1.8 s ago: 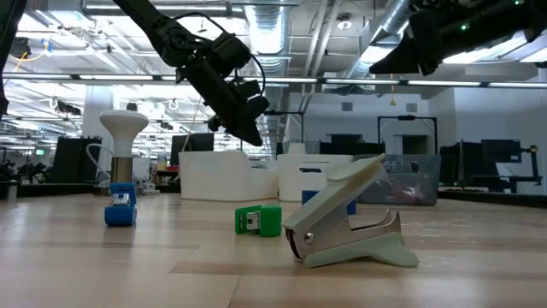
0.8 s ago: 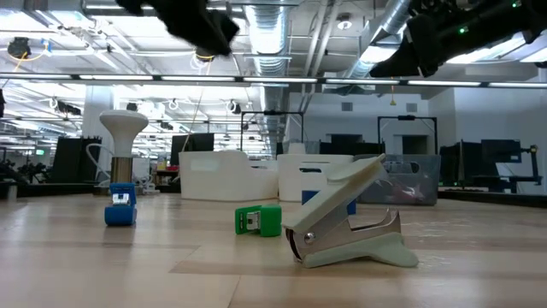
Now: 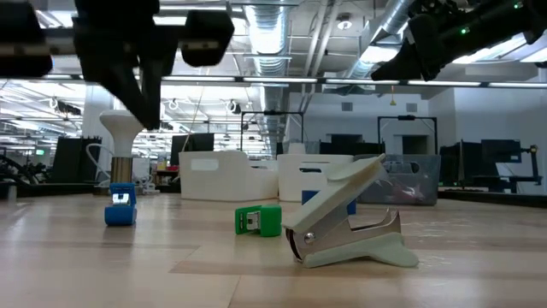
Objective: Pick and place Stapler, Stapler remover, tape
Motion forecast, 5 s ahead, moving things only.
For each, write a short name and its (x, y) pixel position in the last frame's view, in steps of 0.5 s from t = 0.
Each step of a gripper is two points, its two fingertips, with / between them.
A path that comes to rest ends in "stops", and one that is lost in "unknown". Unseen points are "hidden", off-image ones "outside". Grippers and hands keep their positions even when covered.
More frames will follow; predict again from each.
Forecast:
blue mini stapler: (121, 204) (121, 204) (121, 204) (122, 204) (122, 205) (121, 205) (147, 187) (212, 124) (247, 89) (245, 115) hidden
robot's left gripper: (154, 127)/(154, 127) (163, 145)/(141, 149) (143, 149)/(107, 151) (155, 169)/(108, 175) (148, 193)/(100, 198) (134, 219)/(96, 224) (135, 219)/(117, 222) (230, 114)/(226, 116) (256, 82)/(256, 84) (250, 143)/(251, 143) (247, 175)/(248, 176)

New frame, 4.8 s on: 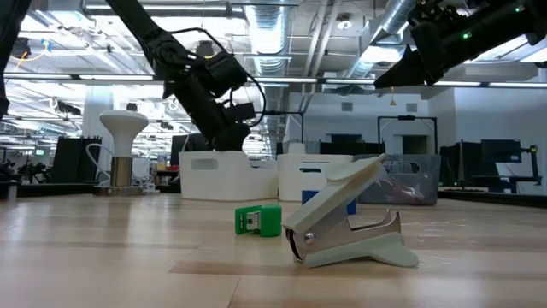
blue tape roll: (329, 203) (329, 203) (329, 203) (329, 203) (329, 203) (329, 203) (329, 203) (331, 202) (333, 200) (317, 171) (311, 150)
robot's left gripper: (247, 174)/(248, 174) (246, 175)/(249, 176) (251, 150)/(253, 151) (269, 59)/(269, 59) (252, 26)/(252, 26) (220, 35)/(220, 35) (216, 43)/(216, 43) stops
robot's right gripper: (374, 85)/(374, 85) (375, 87)/(375, 87) (375, 87)/(375, 87) (375, 87)/(375, 87) (377, 92)/(377, 92) (344, 110)/(349, 118) (330, 159)/(340, 166) (330, 194)/(341, 196) (337, 209)/(347, 209) (325, 190)/(327, 190) (305, 137)/(306, 136)

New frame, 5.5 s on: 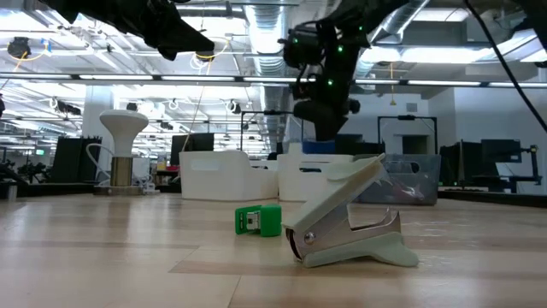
blue tape roll: (319, 148) (321, 169) (317, 173) stops
robot's right gripper: (318, 149)/(320, 148) (324, 165)/(326, 164) (311, 156)/(316, 154) (331, 129)/(331, 129) (347, 91)/(340, 97) (369, 20)/(352, 38) (384, 113)/(358, 128) (404, 171)/(361, 185) (392, 222)/(358, 224) (391, 222)/(367, 224) (390, 226)/(377, 227)

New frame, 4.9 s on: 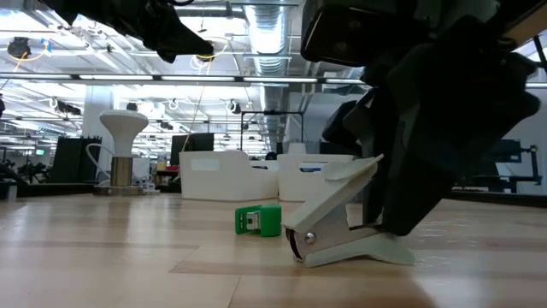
beige staple remover: (346, 218) (328, 199) (336, 113) (357, 111) (381, 135) (390, 162) (396, 178) (397, 182) stops
robot's left gripper: (213, 51)/(213, 51) (213, 51)/(213, 51) (212, 53)/(212, 53) (210, 57)/(210, 57) (210, 57)/(210, 57) (210, 57)/(210, 57) (210, 57)/(210, 57) (210, 57)/(210, 57) (199, 31)/(199, 31) (221, 61)/(221, 61) (206, 118)/(206, 118)
robot's right gripper: (393, 226)/(375, 228) (381, 220)/(379, 220) (363, 130)/(363, 130) (373, 79)/(373, 79) (393, 136)/(393, 136) (388, 167)/(388, 167) (387, 168)/(389, 167) (362, 117)/(362, 117) (363, 50)/(363, 50) (380, 23)/(380, 23) (382, 55)/(382, 55)

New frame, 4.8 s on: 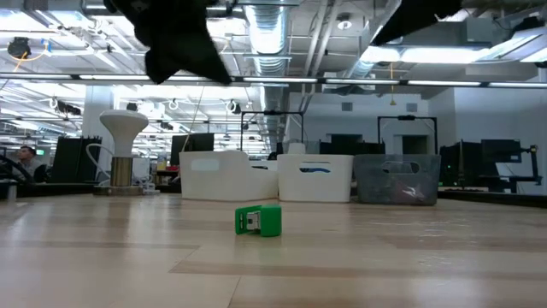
robot's left gripper: (233, 80)/(233, 80) (233, 145)/(233, 145) (290, 122)/(291, 121) (273, 124)/(273, 124) (274, 126)/(274, 126) (265, 155)/(265, 154) (284, 158)/(284, 158) (307, 72)/(307, 72) (303, 134)/(303, 134) (288, 126)/(288, 126) (261, 145)/(271, 139)
robot's right gripper: (375, 41)/(375, 41) (401, 69)/(401, 69) (404, 76)/(404, 76) (397, 75)/(397, 75) (398, 78)/(398, 78) (398, 78)/(398, 78) (400, 81)/(400, 81) (400, 83)/(400, 83) (399, 82)/(399, 82) (406, 82)/(406, 82) (406, 82)/(406, 82)

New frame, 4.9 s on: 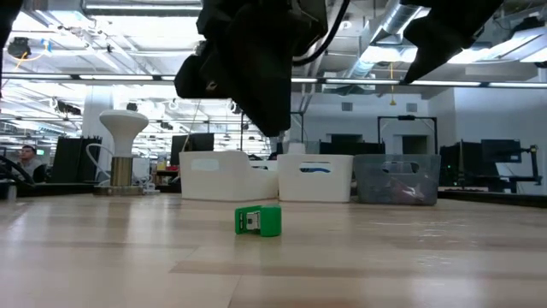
green mini stapler: (258, 221) (258, 221) (257, 220) (248, 219) (247, 218) (258, 198) (278, 146) (262, 93) (229, 132) (211, 160) hidden
robot's left gripper: (274, 133)/(281, 128) (250, 201)/(275, 190) (260, 206)/(294, 191) (255, 228)/(286, 218) (261, 230)/(278, 224) (266, 223)/(279, 218) (294, 155)/(303, 150) (269, 79)/(273, 78) (238, 126)/(242, 126) (211, 173)/(215, 173) (212, 171)/(222, 171)
robot's right gripper: (406, 82)/(406, 82) (406, 82)/(406, 82) (406, 82)/(406, 82) (406, 82)/(406, 82) (406, 82)/(406, 82) (406, 82)/(406, 82) (407, 80)/(407, 80) (412, 73)/(412, 73) stops

